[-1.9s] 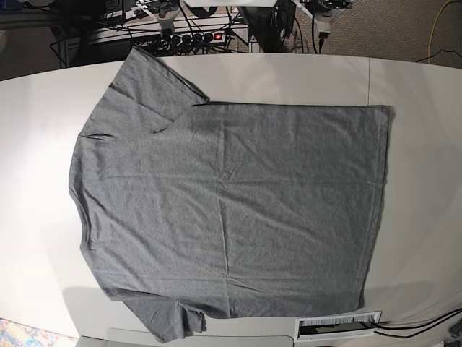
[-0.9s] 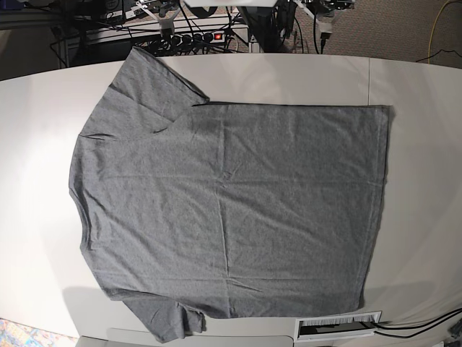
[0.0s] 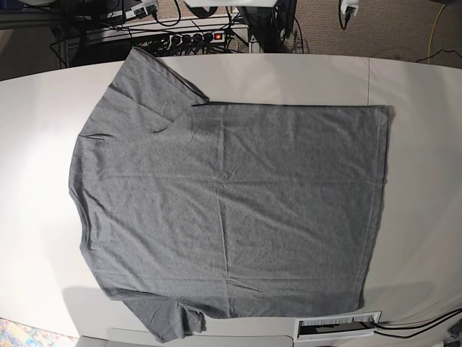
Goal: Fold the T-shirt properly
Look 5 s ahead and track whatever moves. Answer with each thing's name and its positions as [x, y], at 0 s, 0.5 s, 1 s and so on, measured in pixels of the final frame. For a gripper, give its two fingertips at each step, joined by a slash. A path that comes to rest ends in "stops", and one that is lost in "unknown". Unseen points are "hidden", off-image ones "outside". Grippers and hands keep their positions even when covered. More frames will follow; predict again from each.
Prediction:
robot's left gripper: outside outside outside [362, 11]/[362, 10] [363, 46]/[363, 45] [364, 94]/[363, 93] [362, 113]/[353, 97] [376, 127]/[368, 110] [372, 121]/[371, 120] [362, 88]/[361, 87] [362, 88]/[361, 86]
robot's right gripper: outside outside outside [90, 14]/[89, 14] [89, 41]/[88, 41] [84, 69]/[83, 70] [99, 60]/[95, 67] [95, 68]/[91, 75] [88, 72]/[83, 78] [123, 39]/[118, 47] [136, 34]/[126, 50]

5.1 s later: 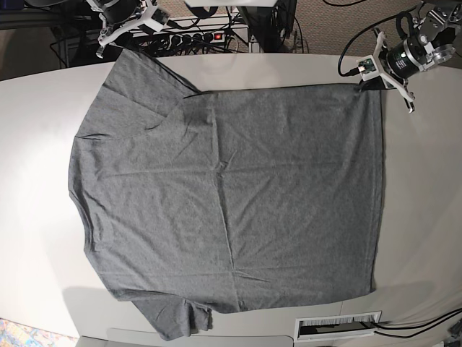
grey T-shirt: [221, 192] [221, 192] [221, 190] [221, 185] [221, 185] [221, 185] [220, 181] [216, 169] [218, 166] [220, 165] [219, 183]
robot's left gripper: [362, 88]/[361, 86] [362, 88]/[361, 86] [362, 88]/[361, 86] [362, 77]/[361, 76] [361, 77]/[361, 76] [361, 77]/[361, 76] [361, 77]/[360, 75] [361, 76]/[361, 75] [374, 59]/[374, 58] [369, 83]/[368, 81] [375, 145]/[374, 144]
robot's right gripper: [141, 31]/[130, 48] [133, 39]/[122, 55] [120, 48]/[120, 49] [120, 34]/[117, 38] [126, 42]/[117, 57] [121, 51]/[112, 66] [115, 54]/[114, 56] [119, 25]/[118, 26] [116, 43]/[115, 44] [105, 57]/[104, 58] [109, 113]/[108, 114]

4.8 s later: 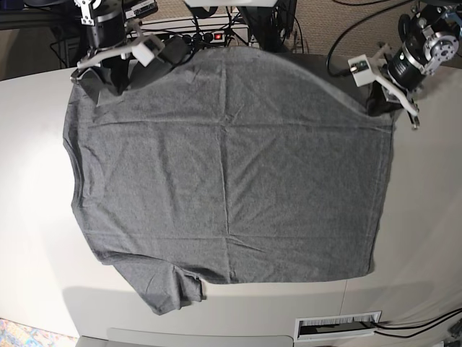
grey T-shirt: [219, 168] [219, 203] [219, 205] [220, 206] [221, 208] [221, 210] [221, 209] [223, 203] [230, 187] [241, 164] [245, 156]
robot's left gripper: [368, 119]/[368, 117] [390, 179]/[389, 178] [386, 186]/[385, 185] [387, 193]/[386, 192] [379, 194]/[379, 193] [370, 188]/[363, 178] [366, 171]/[366, 170] [379, 151]/[379, 151] [388, 125]/[388, 125] [404, 97]/[404, 96] [415, 94]/[414, 93]
robot's right gripper: [110, 91]/[109, 92] [106, 139]/[105, 139] [96, 162]/[95, 163] [82, 199]/[81, 200] [86, 206]/[85, 206] [75, 195]/[66, 200] [104, 159]/[104, 159] [107, 136]/[106, 136] [117, 113]/[117, 114] [137, 74]/[137, 74] [134, 75]/[134, 76]

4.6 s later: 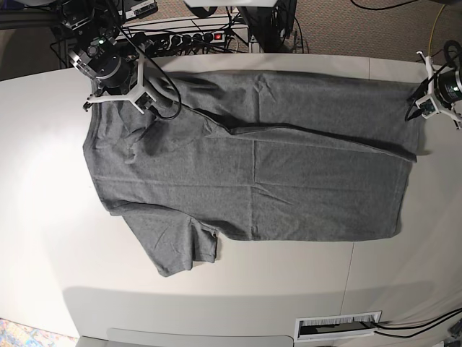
grey T-shirt: [244, 159] [245, 156] [247, 152] [248, 150] [248, 150] [248, 150] [248, 150] [248, 150] [252, 151] stops
robot's left gripper: [408, 95]/[408, 95] [414, 92]/[414, 92] [427, 164]/[427, 164] [433, 204]/[427, 202] [423, 220]/[413, 218] [407, 220]/[397, 218] [410, 222]/[399, 221] [393, 219]/[389, 219] [402, 223]/[401, 223] [402, 220]/[401, 220] [395, 220]/[393, 219]
robot's right gripper: [137, 73]/[137, 74] [133, 77]/[133, 77] [120, 102]/[119, 102] [125, 144]/[125, 144] [119, 145]/[113, 148] [119, 145]/[114, 148] [119, 145]/[114, 148] [119, 144]/[113, 148] [119, 168]/[113, 172] [110, 212]/[97, 217] [149, 212]/[138, 219]

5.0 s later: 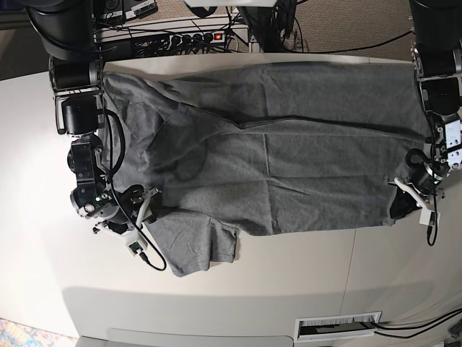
grey T-shirt: [254, 152] [254, 152] [255, 151] [256, 151] [258, 151] [258, 151] [258, 151] [258, 151] [259, 149] [260, 146] [259, 138]
robot's left gripper: [395, 220]/[393, 219] [394, 211]/[392, 211] [394, 212]/[392, 211] [409, 214]/[408, 214] [414, 215]/[413, 215] [410, 216]/[409, 215] [410, 215]/[409, 215] [410, 215]/[409, 215] [414, 211]/[413, 211] [411, 203]/[410, 203] [410, 194]/[409, 194]
robot's right gripper: [149, 212]/[138, 219] [139, 216]/[128, 224] [134, 214]/[134, 214] [131, 221]/[131, 222] [123, 211]/[120, 212] [142, 224]/[127, 242] [146, 216]/[131, 231] [136, 216]/[135, 217] [130, 219]/[129, 220] [127, 209]/[126, 210] [125, 194]/[125, 194]

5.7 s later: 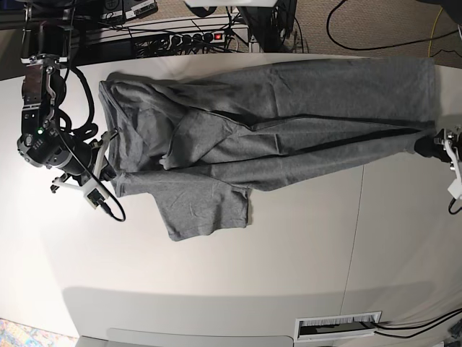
grey T-shirt: [252, 131] [250, 130] [250, 130] [250, 130] [250, 130] [251, 128] [254, 120] [255, 115] stops
robot's left gripper: [417, 153]/[417, 152] [413, 143]/[412, 143] [413, 143]/[412, 143] [413, 144]/[412, 143] [412, 144]/[412, 143] [412, 144]/[412, 144] [428, 146]/[427, 146] [428, 139]/[427, 138] [425, 119]/[424, 119] stops
robot's right gripper: [109, 168]/[108, 169] [111, 156]/[110, 156] [133, 168]/[118, 180] [143, 167]/[133, 184] [133, 172]/[124, 188] [118, 181]/[117, 182] [105, 170]/[103, 171] [99, 150]/[98, 151] [102, 124]/[94, 132] [136, 139]/[128, 146] [151, 188]/[145, 191]

